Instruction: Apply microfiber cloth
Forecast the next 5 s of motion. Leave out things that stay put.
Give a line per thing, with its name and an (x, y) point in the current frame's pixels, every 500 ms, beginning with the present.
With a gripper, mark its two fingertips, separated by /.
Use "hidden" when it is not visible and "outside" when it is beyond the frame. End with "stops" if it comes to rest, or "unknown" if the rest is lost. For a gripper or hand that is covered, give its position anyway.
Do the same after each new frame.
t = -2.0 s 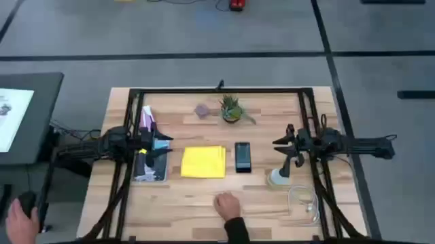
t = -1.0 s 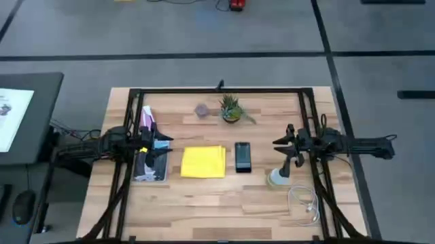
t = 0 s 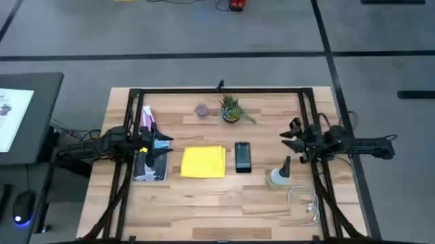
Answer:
yellow microfiber cloth: (203, 162) (203, 162) (203, 162) (203, 162) (203, 162) (203, 162) (203, 162) (203, 162) (204, 162) (209, 162) (213, 162)
left gripper: (174, 139)/(173, 150) (174, 139)/(173, 150) (174, 139)/(173, 150) (175, 139)/(173, 149) (175, 140)/(175, 148) (188, 148)/(187, 155) (200, 155)/(199, 161) (211, 160)/(210, 165) (221, 163)/(220, 168) (226, 161)/(225, 166) (231, 159)/(230, 163)
right gripper: (279, 135)/(281, 141) (282, 121)/(284, 132) (257, 126)/(259, 141) (235, 125)/(245, 133) (234, 128)/(249, 133) (237, 137)/(252, 142) (236, 143)/(252, 148) (234, 146)/(250, 151) (232, 149)/(248, 153) (234, 149)/(250, 153) (237, 148)/(252, 153)

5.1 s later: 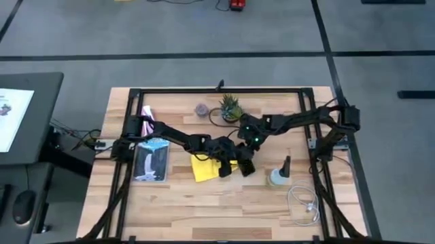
black smartphone: (243, 161) (246, 158) (241, 134) (218, 133) (205, 139) (208, 131) (211, 126) (210, 133) (209, 134) (209, 133) (201, 131)
yellow microfiber cloth: (214, 162) (211, 162) (202, 161) stops
left gripper: (232, 159)/(231, 163) (229, 158)/(228, 162) (225, 150)/(224, 155) (200, 134)/(200, 138) (209, 127)/(204, 137) (207, 132)/(201, 145) (200, 141)/(201, 150) (205, 138)/(208, 147) (210, 139)/(212, 145) (212, 141)/(212, 144) (205, 140)/(205, 143)
right gripper: (237, 148)/(253, 152) (239, 150)/(252, 152) (239, 131)/(245, 137) (218, 133)/(222, 137) (201, 138)/(205, 141) (204, 131)/(207, 134) (206, 126)/(209, 129) (206, 132)/(209, 136) (206, 133)/(209, 137) (206, 133)/(209, 137) (206, 137)/(209, 145)

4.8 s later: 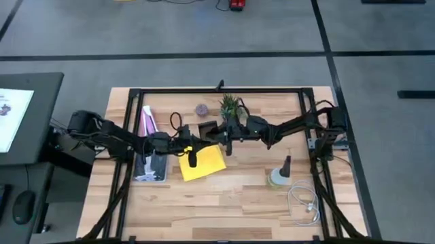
black smartphone: (209, 133) (189, 129) (186, 131) (191, 136) (206, 142) (218, 146) stops
yellow microfiber cloth: (202, 161) (202, 161) (207, 160) (217, 161) (224, 162) stops
left gripper: (213, 141)/(213, 144) (192, 138)/(192, 141) (189, 140)/(189, 142) (193, 144)/(193, 147) (208, 150)/(208, 153) (217, 152)/(217, 154) stops
right gripper: (205, 132)/(209, 138) (208, 144)/(209, 154) (211, 148)/(212, 154) (219, 151)/(220, 155) (233, 147)/(234, 150) (266, 148)/(266, 150) (283, 174)/(282, 183) (296, 196)/(293, 208) (297, 178)/(291, 190) (293, 164)/(287, 176) (287, 162)/(280, 179)

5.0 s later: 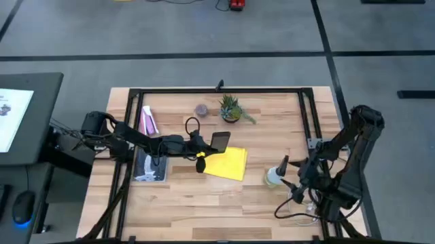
yellow microfiber cloth: (224, 162) (224, 162) (224, 162) (223, 161) (221, 157) (218, 155) stops
spray bottle with black nozzle: (276, 173) (276, 173) (275, 177) (266, 176) (247, 168) (246, 163) (239, 171) (231, 178) (233, 179) (233, 176) (233, 175)
right gripper: (287, 162)/(280, 179) (281, 163)/(273, 178) (278, 168)/(270, 179) (268, 168)/(261, 177) (248, 161)/(242, 171) (245, 157)/(241, 167) (238, 164)/(235, 175) (230, 169)/(228, 182) (228, 169)/(230, 187) (228, 164)/(229, 180) (228, 163)/(230, 182)

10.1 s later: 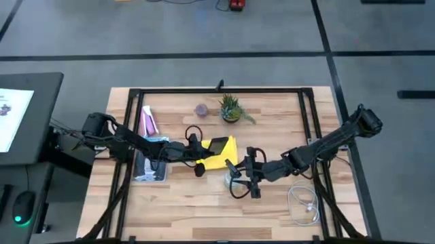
spray bottle with black nozzle: (234, 177) (233, 176) (246, 166) (259, 156) (262, 152) (260, 155) (260, 159) (260, 158) (262, 155) (265, 148) (266, 147)
right gripper: (230, 167)/(232, 180) (230, 166)/(231, 178) (243, 157)/(243, 168) (257, 149)/(255, 158) (262, 141)/(260, 154) (268, 138)/(266, 151) (268, 155)/(263, 169) (254, 171)/(250, 176) (256, 170)/(253, 172) (265, 164)/(262, 165) (250, 168)/(248, 170)

